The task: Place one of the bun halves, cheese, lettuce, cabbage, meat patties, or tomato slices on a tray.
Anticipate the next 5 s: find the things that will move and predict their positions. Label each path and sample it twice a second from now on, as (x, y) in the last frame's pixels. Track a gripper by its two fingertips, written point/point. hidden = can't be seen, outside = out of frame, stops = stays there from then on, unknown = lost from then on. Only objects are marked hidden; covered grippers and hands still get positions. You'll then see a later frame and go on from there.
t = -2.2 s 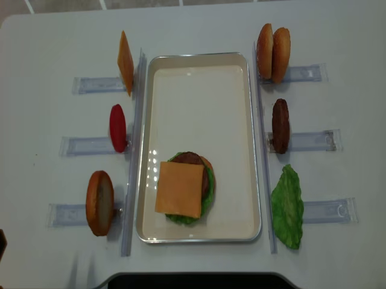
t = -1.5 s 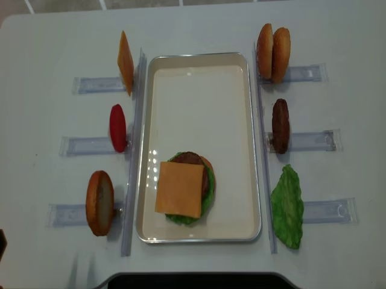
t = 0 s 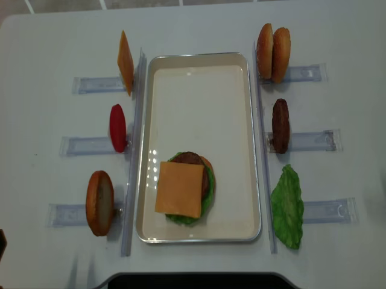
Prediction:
right gripper: outside outside (370, 5)/(385, 2) (368, 5)/(385, 2) (345, 4)/(367, 0) (287, 12)/(314, 7) (260, 25)/(287, 18) (260, 26)/(287, 21) (255, 43)/(282, 38) (251, 54)/(277, 48) (254, 55)/(275, 50)

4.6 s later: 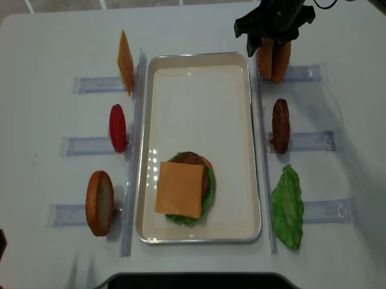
sesame top bun half: (265, 51) (265, 51) (265, 46) (266, 33) (274, 13) (286, 14) (311, 46) (328, 135) (280, 158) (224, 171) (186, 165)
right gripper: (250, 56)/(276, 49) (255, 54)/(274, 50) (259, 48)/(273, 44) (259, 34)/(275, 31) (268, 18)/(285, 16) (279, 12)/(296, 12) (304, 39)/(321, 43) (315, 121)/(334, 127) (271, 155)/(289, 157) (219, 173)/(235, 174) (186, 166)/(199, 169)

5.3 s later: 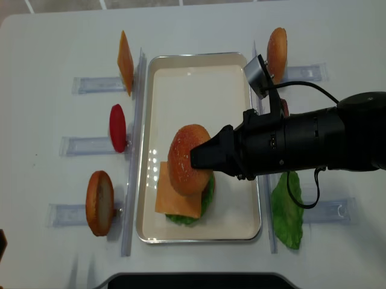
sesame top bun half: (190, 160) (189, 165) (188, 171) (186, 180) (173, 183) (170, 177) (178, 175) (178, 176) (178, 177) (176, 179) (176, 183)
right gripper: (191, 159)/(204, 163) (190, 164)/(203, 167) (188, 168)/(201, 171) (187, 176)/(199, 178) (174, 179)/(186, 181) (172, 173)/(183, 176) (179, 171)/(190, 174) (179, 172)/(190, 175) (179, 173)/(190, 176) (177, 176)/(189, 179) (178, 180)/(189, 182)

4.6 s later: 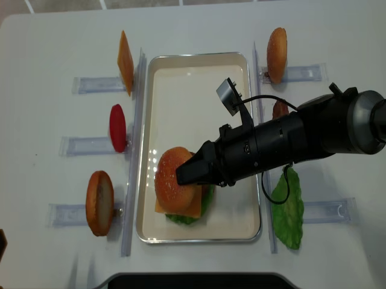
sesame top bun half: (176, 179) (177, 183) (176, 184) (176, 184) (179, 180) (183, 176) (183, 178) (184, 179) (185, 180) (187, 180) (188, 179)
right gripper: (177, 177)/(188, 179) (178, 180)/(189, 183) (177, 180)/(189, 182) (176, 177)/(188, 180) (180, 172)/(192, 177) (185, 171)/(197, 176) (185, 176)/(198, 181) (186, 182)/(199, 186) (188, 181)/(202, 185) (193, 175)/(208, 180) (198, 169)/(213, 174)

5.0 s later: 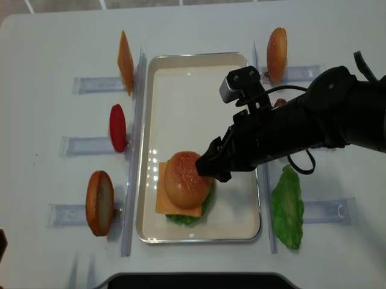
right gripper: (198, 169)/(213, 174) (288, 131)/(304, 139) outside outside outside outside outside outside outside outside outside

